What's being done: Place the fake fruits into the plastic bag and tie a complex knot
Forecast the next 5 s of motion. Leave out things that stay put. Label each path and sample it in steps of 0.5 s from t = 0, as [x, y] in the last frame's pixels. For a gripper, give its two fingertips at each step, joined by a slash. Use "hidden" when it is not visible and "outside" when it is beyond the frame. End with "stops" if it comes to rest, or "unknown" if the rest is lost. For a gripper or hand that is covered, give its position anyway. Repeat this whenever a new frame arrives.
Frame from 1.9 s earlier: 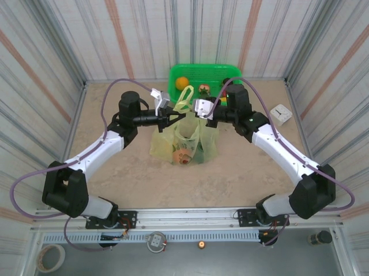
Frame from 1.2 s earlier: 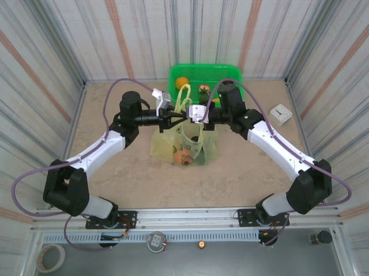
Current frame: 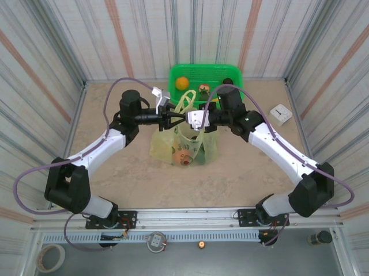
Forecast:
yellow-green plastic bag of fruit: [184, 140] [186, 141] [187, 142] [189, 143] [189, 143] [189, 143] [189, 144] stops
robot's left gripper: [186, 113]/[187, 118] [184, 112]/[185, 114] [190, 116]/[190, 116] [190, 116]/[191, 121] [189, 115]/[190, 121] [188, 114]/[188, 120] [189, 116]/[189, 124] [188, 118]/[188, 121] [189, 122]/[189, 127] [190, 121]/[189, 129] [190, 122]/[190, 125]
robot's right gripper: [189, 117]/[189, 117] [201, 118]/[201, 118] [199, 116]/[199, 116] [193, 114]/[193, 114] [190, 116]/[190, 115] [190, 117]/[190, 117] [192, 123]/[192, 123] [195, 123]/[195, 123] [193, 123]/[193, 123] [190, 126]/[190, 126] [187, 128]/[186, 128]

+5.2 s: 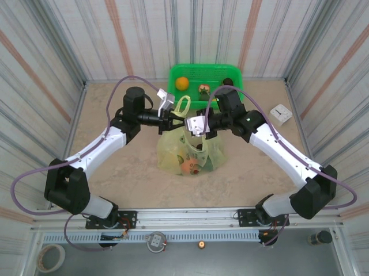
robot's right gripper: [187, 126]/[187, 126] [189, 131]/[190, 119] [181, 117]/[182, 117] [182, 121]/[182, 121] [183, 125]/[185, 117] [194, 129]/[198, 116] [188, 100]/[194, 92] [186, 102]/[186, 102] [197, 104]/[197, 104] [202, 104]/[202, 104] [207, 100]/[207, 100]

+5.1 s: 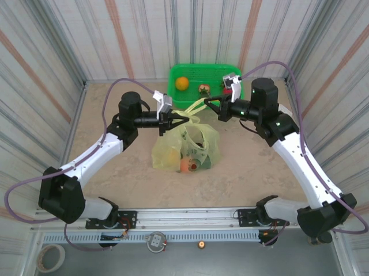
robot's left gripper: [188, 119]/[188, 119] [186, 119]/[186, 120] [185, 119]/[185, 119] [188, 122]/[188, 123] [186, 123]/[187, 125] [186, 123]/[188, 129] [186, 122]/[187, 124] [186, 121]/[187, 122] [186, 123]/[186, 123] [187, 128]/[187, 128] [187, 129]/[187, 129]
robot's right gripper: [205, 101]/[205, 101] [190, 135]/[190, 135] [183, 125]/[183, 125] [185, 125]/[185, 125] [187, 124]/[187, 124] [185, 126]/[185, 126] [182, 130]/[182, 130] [185, 137]/[191, 129] [200, 136]/[203, 131] [196, 133]/[198, 123] [192, 134]/[192, 124]

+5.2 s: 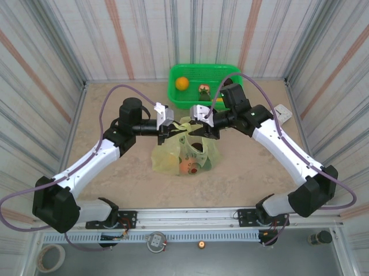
robot's left gripper: [187, 129]/[187, 130] [187, 130]/[187, 130] [188, 131]/[188, 132] [185, 127]/[187, 138] [175, 121]/[179, 135] [176, 106]/[179, 113] [185, 122]/[186, 132] [187, 121]/[188, 131] [188, 127]/[188, 127] [187, 126]/[187, 126] [186, 125]/[186, 125]
robot's right gripper: [190, 134]/[189, 125] [187, 134]/[187, 127] [186, 131]/[186, 126] [189, 127]/[189, 127] [191, 126]/[191, 126] [189, 129]/[189, 129] [189, 128]/[189, 128] [188, 128]/[188, 128] [188, 127]/[188, 127] [192, 132]/[194, 123] [198, 127]/[201, 123]

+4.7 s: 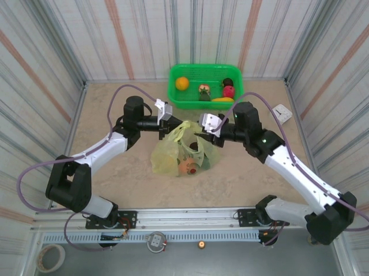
yellow-green plastic bag of fruit: [184, 151] [183, 150] [183, 150] [183, 150] [185, 151] [187, 155] [188, 156] stops
robot's left gripper: [187, 125]/[187, 126] [186, 124]/[186, 124] [186, 123]/[186, 123] [185, 123]/[185, 123] [180, 123]/[180, 123] [166, 125]/[166, 125] [154, 130]/[154, 130] [142, 125]/[154, 129] [122, 115]/[144, 120] [111, 137]/[130, 137] [116, 130]/[134, 132]
robot's right gripper: [195, 134]/[198, 123] [192, 136]/[197, 132] [173, 139]/[181, 141] [180, 135]/[182, 136] [205, 142]/[206, 142] [217, 153]/[217, 153] [231, 160]/[231, 160] [224, 154]/[236, 157] [227, 131]/[249, 127] [249, 135]/[270, 138] [244, 131]/[263, 132]

